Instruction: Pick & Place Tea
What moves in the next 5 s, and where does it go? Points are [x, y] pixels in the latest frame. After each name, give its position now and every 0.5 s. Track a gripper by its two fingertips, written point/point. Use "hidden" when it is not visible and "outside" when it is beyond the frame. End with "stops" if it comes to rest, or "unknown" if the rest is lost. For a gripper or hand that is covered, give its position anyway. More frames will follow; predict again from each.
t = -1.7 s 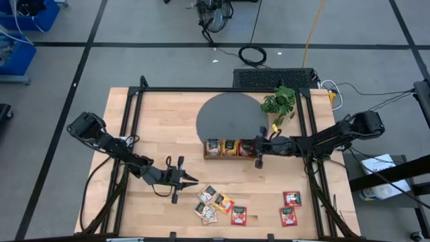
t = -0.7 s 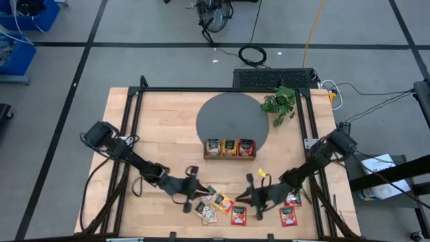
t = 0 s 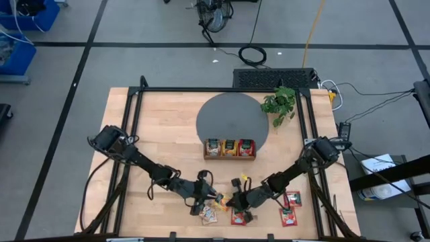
yellow tea packet: [223, 202] [226, 195] [229, 188] [229, 184] [231, 182] [231, 181] [231, 179] stops
robot's left gripper: [217, 197]/[216, 199] [219, 190]/[219, 192] [218, 182]/[218, 184] [218, 180]/[219, 182] [219, 178]/[220, 181] [221, 175]/[224, 183] [223, 174]/[225, 182] [223, 169]/[227, 177] [223, 169]/[227, 176] [222, 169]/[226, 176] [225, 175]/[228, 182]
robot's right gripper: [224, 204]/[224, 204] [227, 191]/[227, 191] [229, 193]/[229, 193] [230, 191]/[230, 191] [231, 191]/[231, 191] [229, 193]/[229, 193] [230, 188]/[230, 188] [229, 194]/[229, 194] [229, 186]/[229, 186] stops

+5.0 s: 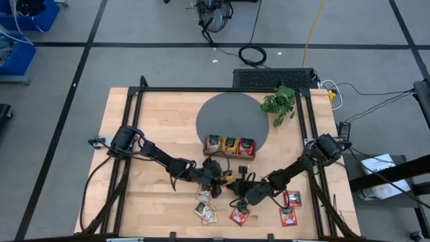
yellow tea packet: [229, 177] [228, 176] [228, 168] [230, 145] [229, 145] [229, 145] [228, 145] [228, 145] [228, 145] [234, 146] [234, 146]
robot's left gripper: [225, 175]/[228, 182] [231, 185]/[231, 185] [232, 163]/[232, 163] [230, 151]/[230, 151] [228, 149]/[228, 149] [227, 149]/[227, 151] [225, 146]/[225, 152] [195, 138]/[195, 138] [201, 146]/[202, 147] [206, 151]/[206, 151] [200, 166]/[200, 166]
robot's right gripper: [230, 186]/[230, 186] [230, 193]/[230, 193] [233, 198]/[233, 198] [234, 198]/[234, 198] [234, 196]/[234, 196] [234, 197]/[234, 197] [235, 194]/[235, 194] [243, 178]/[243, 178] [245, 167]/[245, 167] [245, 165]/[245, 165] [242, 181]/[242, 181]

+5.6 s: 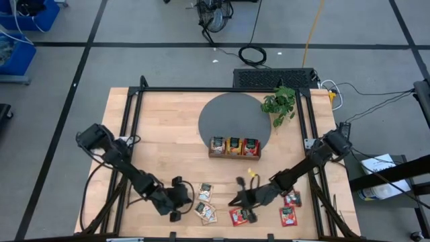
beige tea packet: [204, 211] [204, 211] [204, 210] [203, 208] [203, 206] [202, 206] [202, 206] [202, 206] [202, 205] stops
robot's left gripper: [192, 202]/[192, 202] [190, 208]/[190, 209] [192, 208]/[192, 209] [195, 206]/[194, 211] [195, 203]/[192, 212] [200, 206]/[197, 213] [196, 202]/[193, 208] [195, 199]/[192, 206] [193, 201]/[193, 212] [195, 199]/[199, 207] [187, 197]/[193, 203]
robot's right gripper: [227, 205]/[227, 205] [211, 217]/[211, 217] [209, 215]/[209, 215] [209, 211]/[209, 211] [210, 207]/[210, 207] [209, 207]/[209, 207] [210, 211]/[210, 211] [210, 212]/[210, 212] [210, 210]/[210, 210] [211, 207]/[211, 207] [211, 206]/[211, 206]

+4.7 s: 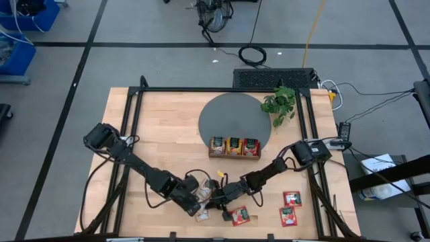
beige tea packet: [200, 202] [200, 203] [200, 203] [199, 203] [203, 196] [212, 190] [217, 186] [218, 182] [218, 171] [217, 160] [217, 149]
robot's left gripper: [192, 197]/[196, 204] [188, 199]/[193, 205] [193, 202]/[193, 202] [195, 199]/[195, 199] [204, 193]/[204, 193] [212, 189]/[212, 189] [218, 182]/[218, 182] [221, 182]/[221, 182] [222, 182]/[222, 183] [205, 186]/[206, 189] [205, 196]/[205, 199]
robot's right gripper: [211, 207]/[211, 207] [211, 206]/[211, 206] [210, 206]/[210, 206] [214, 208]/[213, 206] [227, 193]/[226, 184] [223, 189]/[222, 179] [223, 188]/[222, 178] [221, 182]/[221, 176] [222, 183]/[222, 183] [220, 174]/[220, 174] [220, 150]/[220, 150]

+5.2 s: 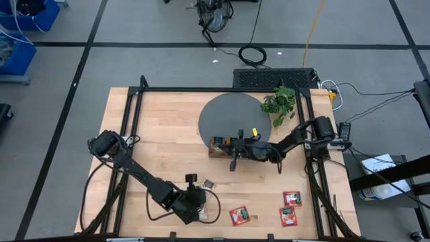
red tea packet: [292, 199] [292, 199] [292, 199] hidden hidden hidden hidden [292, 199] [288, 201] [262, 192] [243, 190]
robot's left gripper: [206, 194]/[206, 197] [207, 194]/[207, 197] [208, 194]/[208, 197] [208, 193]/[208, 196] [215, 197]/[215, 200] [219, 197]/[219, 200] [214, 195]/[214, 198] [214, 196]/[215, 199] [215, 196]/[215, 199] [216, 197]/[216, 201] [226, 202]/[226, 205]
robot's right gripper: [217, 146]/[217, 146] [218, 144]/[218, 144] [218, 145]/[218, 144] [218, 150]/[219, 144] [247, 205]/[247, 205] [255, 209]/[255, 209] [281, 204]/[281, 204] [298, 205]/[298, 205] [294, 195]/[294, 195] [269, 186]/[269, 186] [248, 186]/[248, 186]

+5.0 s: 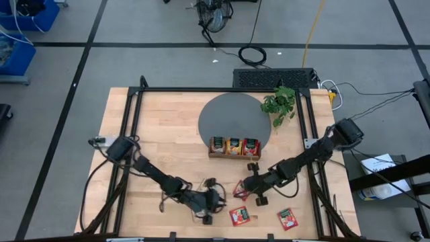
red tea packet: [243, 190] [243, 190] [243, 190] [245, 190] [246, 190] [246, 190] [248, 190] [249, 190] [250, 184] [252, 167] [251, 148]
robot's left gripper: [226, 202]/[226, 205] [237, 198]/[237, 201] [239, 193]/[239, 196] [237, 190]/[237, 192] [236, 190]/[237, 193] [236, 190]/[237, 192] [239, 187]/[240, 190] [240, 187]/[240, 190] [236, 189]/[237, 192] [230, 197]/[230, 199] [228, 197]/[228, 200]
robot's right gripper: [248, 186]/[248, 186] [244, 189]/[244, 189] [242, 195]/[242, 195] [246, 198]/[245, 194] [254, 186]/[256, 179] [253, 189]/[255, 185] [253, 190]/[254, 185] [253, 188]/[253, 188] [249, 188]/[249, 188] [253, 162]/[253, 162] [254, 145]/[254, 145]

